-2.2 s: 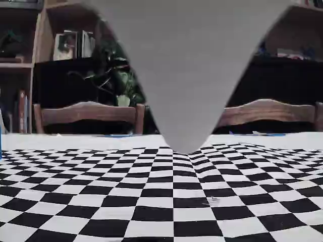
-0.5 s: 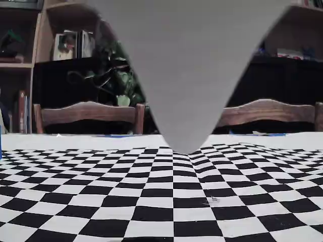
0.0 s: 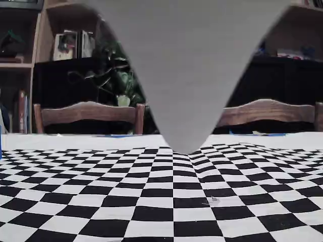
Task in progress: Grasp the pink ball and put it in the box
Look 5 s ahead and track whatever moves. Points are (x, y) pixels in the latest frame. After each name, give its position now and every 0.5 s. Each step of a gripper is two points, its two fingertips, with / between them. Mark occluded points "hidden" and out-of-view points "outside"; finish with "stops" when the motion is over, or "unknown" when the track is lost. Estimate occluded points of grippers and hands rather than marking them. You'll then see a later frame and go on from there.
white robot gripper: (185, 149)/(185, 153) (185, 149)/(185, 153) (185, 149)/(185, 153) (185, 149)/(185, 153) (178, 122)/(186, 133) (160, 54)/(188, 84) (146, 0)/(189, 44) outside outside outside outside

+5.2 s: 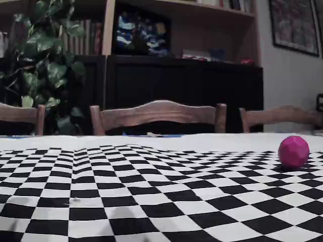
pink faceted ball: (294, 152) (234, 153) (197, 154) (174, 154) (156, 155) (160, 155) (165, 154) (164, 154) (161, 154) (158, 154) (158, 154)
white robot gripper: outside outside outside outside (91, 16)/(199, 9) (91, 39)/(199, 32) (92, 61)/(199, 55) (97, 74)/(197, 70) (103, 85)/(196, 82) (109, 96)/(194, 95) (113, 106)/(192, 105)

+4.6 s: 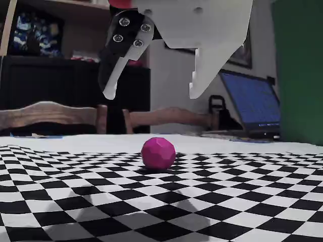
pink faceted ball: (158, 154) (158, 154) (158, 154) (157, 154) (154, 154) (151, 154) (151, 154) (152, 154) (153, 153) (155, 153) (156, 153)
white robot gripper: (110, 98)/(193, 97) (114, 107)/(192, 107) (117, 117)/(191, 117) (119, 123)/(190, 123) (119, 127)/(190, 128) (119, 131)/(189, 132) (121, 137)/(189, 138) (123, 143)/(188, 144) (124, 146)/(188, 147) (125, 149)/(188, 150) (126, 152)/(187, 153)

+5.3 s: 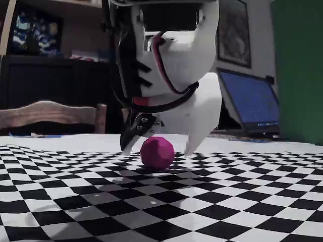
pink faceted ball: (157, 153) (157, 153) (157, 153) (157, 153) (161, 151) (167, 148) (170, 140) (170, 109) (170, 77) (170, 54) (170, 39)
white robot gripper: (126, 154)/(187, 155) (126, 155)/(187, 156) (127, 156)/(187, 157) (127, 156)/(187, 156) (134, 154)/(188, 154) (143, 152)/(189, 151) (151, 145)/(189, 143) (150, 116)/(190, 115) (149, 85)/(190, 83) (148, 63)/(190, 61) (146, 49)/(192, 47)

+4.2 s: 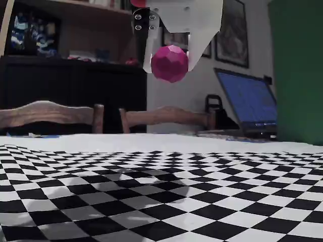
pink faceted ball: (170, 64) (170, 48) (170, 33) (170, 18) (169, 18) (169, 18) (169, 16) (169, 11) (169, 11) (169, 30) (169, 46)
white robot gripper: (148, 72)/(190, 70) (147, 58)/(191, 55) (146, 43)/(192, 41) (144, 29)/(193, 26) (144, 29)/(193, 27) (144, 30)/(193, 28) (144, 28)/(193, 26) (144, 22)/(192, 20) (144, 20)/(192, 18) (145, 39)/(192, 38) (146, 54)/(191, 52)

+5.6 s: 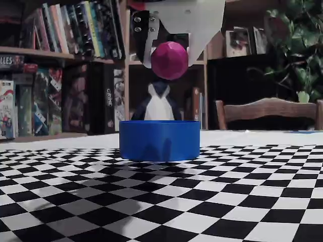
pink faceted ball: (170, 60) (170, 66) (170, 70) (170, 75) (170, 79) (170, 86) (170, 90) (170, 94) (170, 97) stops
white robot gripper: (148, 67)/(190, 66) (149, 71)/(189, 70) (150, 76)/(188, 74) (151, 80)/(187, 78) (152, 84)/(187, 82) (152, 89)/(186, 88) (153, 93)/(186, 92) (153, 97)/(185, 95) (153, 100)/(185, 98) (154, 101)/(185, 99) (154, 102)/(185, 101)

